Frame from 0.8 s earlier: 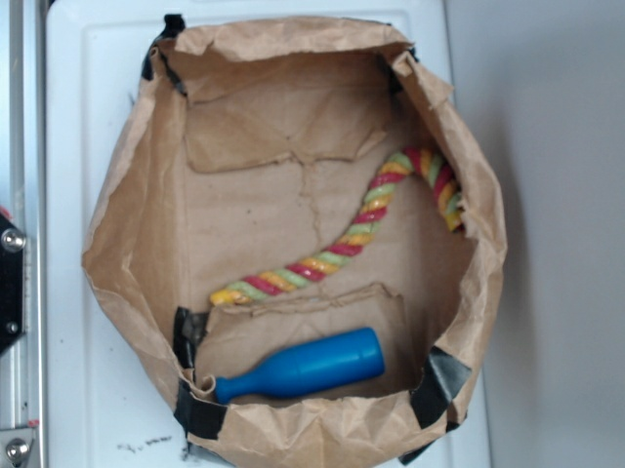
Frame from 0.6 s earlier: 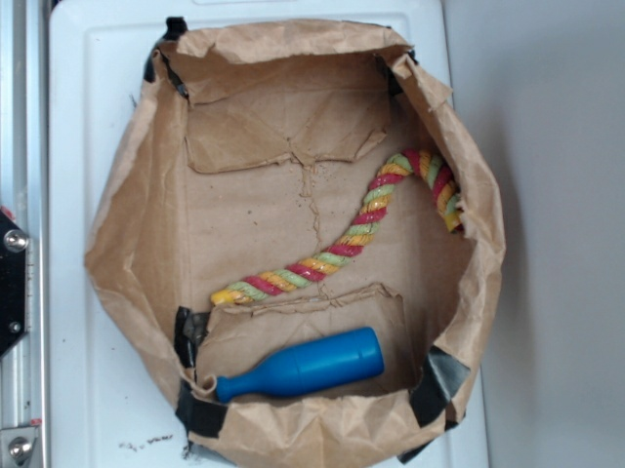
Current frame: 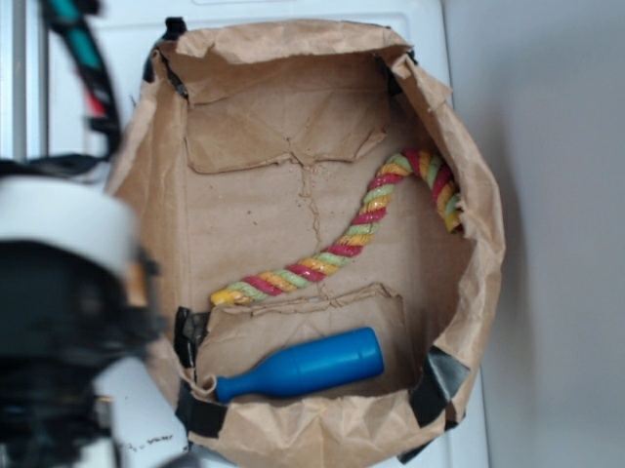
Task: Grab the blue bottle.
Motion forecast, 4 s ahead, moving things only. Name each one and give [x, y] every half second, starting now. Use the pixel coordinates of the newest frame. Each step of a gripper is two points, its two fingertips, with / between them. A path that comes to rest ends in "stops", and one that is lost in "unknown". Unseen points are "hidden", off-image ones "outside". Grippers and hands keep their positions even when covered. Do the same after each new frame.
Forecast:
blue plastic bottle: [305, 367] [305, 367] [305, 367] [305, 367] [305, 367] hidden hidden hidden [418, 159]
black robot gripper: [39, 327]/[63, 444] [197, 278]/[217, 392] [293, 271]/[310, 377] [297, 317]/[313, 409] [298, 321]/[316, 404] [304, 316]/[327, 386] [321, 248]/[358, 325] [337, 181]/[390, 265] [353, 113]/[422, 205]

